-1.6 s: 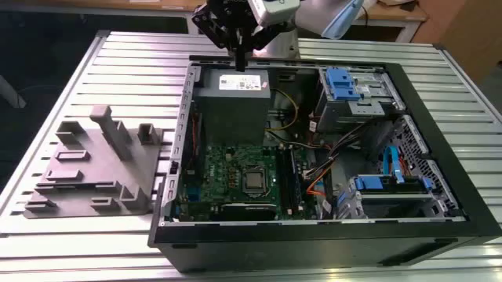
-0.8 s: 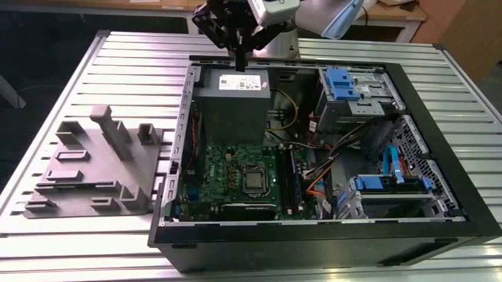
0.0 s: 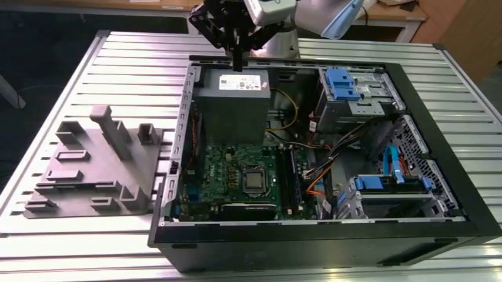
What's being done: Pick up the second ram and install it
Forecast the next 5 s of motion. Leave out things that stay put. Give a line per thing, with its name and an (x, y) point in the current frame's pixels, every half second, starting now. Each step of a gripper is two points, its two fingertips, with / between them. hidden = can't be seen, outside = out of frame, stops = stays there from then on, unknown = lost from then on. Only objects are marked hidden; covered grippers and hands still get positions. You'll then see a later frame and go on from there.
gripper: (239, 76)/(239, 76) (232, 76)/(232, 76) (225, 76)/(225, 76) (215, 76)/(215, 76) (205, 76)/(205, 76) (197, 77)/(197, 77) (190, 77)/(190, 77) (183, 77)/(183, 77) (176, 77)/(176, 77) (168, 77)/(168, 77) (159, 78)/(159, 78)

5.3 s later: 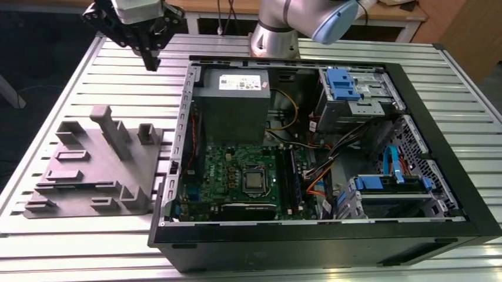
gripper: (153, 78)/(153, 78) (145, 79)/(145, 79) (140, 80)/(140, 80) (137, 83)/(137, 83) (133, 86)/(133, 86) (128, 90)/(128, 90) (120, 92)/(120, 92) (111, 96)/(111, 96) (102, 100)/(102, 100) (95, 102)/(95, 102) (89, 105)/(89, 105)

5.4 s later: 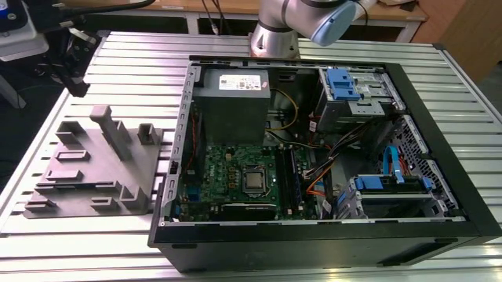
gripper: (84, 106)/(84, 106) (78, 108)/(78, 108) (72, 110)/(72, 110) (65, 112)/(65, 112) (60, 114)/(60, 114) (54, 116)/(54, 116) (52, 119)/(52, 119) (50, 125)/(50, 125) (50, 132)/(50, 132) (50, 138)/(50, 138) (50, 143)/(50, 143)

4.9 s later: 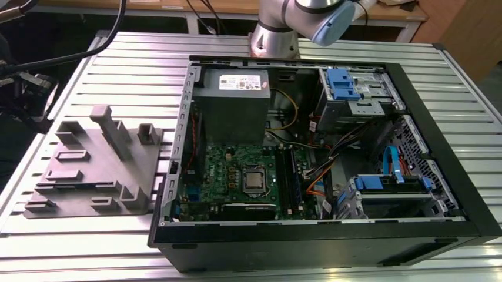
gripper: (50, 142)/(50, 142) (50, 147)/(50, 147) (49, 152)/(49, 152) (48, 156)/(48, 156) (47, 161)/(47, 161) (46, 165)/(46, 165) (45, 170)/(45, 170) (48, 174)/(48, 174) (51, 174)/(51, 174) stops

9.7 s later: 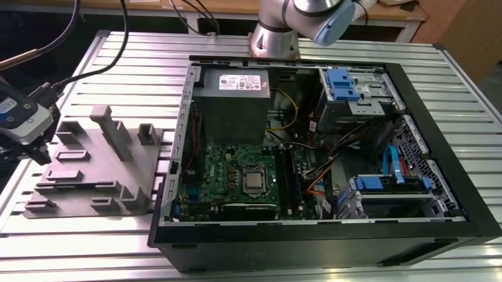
gripper: (51, 172)/(51, 172) (51, 173)/(51, 173) (51, 173)/(51, 173) (50, 174)/(50, 174) (50, 174)/(50, 174) (50, 175)/(50, 175) (51, 175)/(51, 175) (53, 177)/(53, 177) (55, 180)/(55, 180) (57, 182)/(57, 182) (58, 183)/(58, 183)

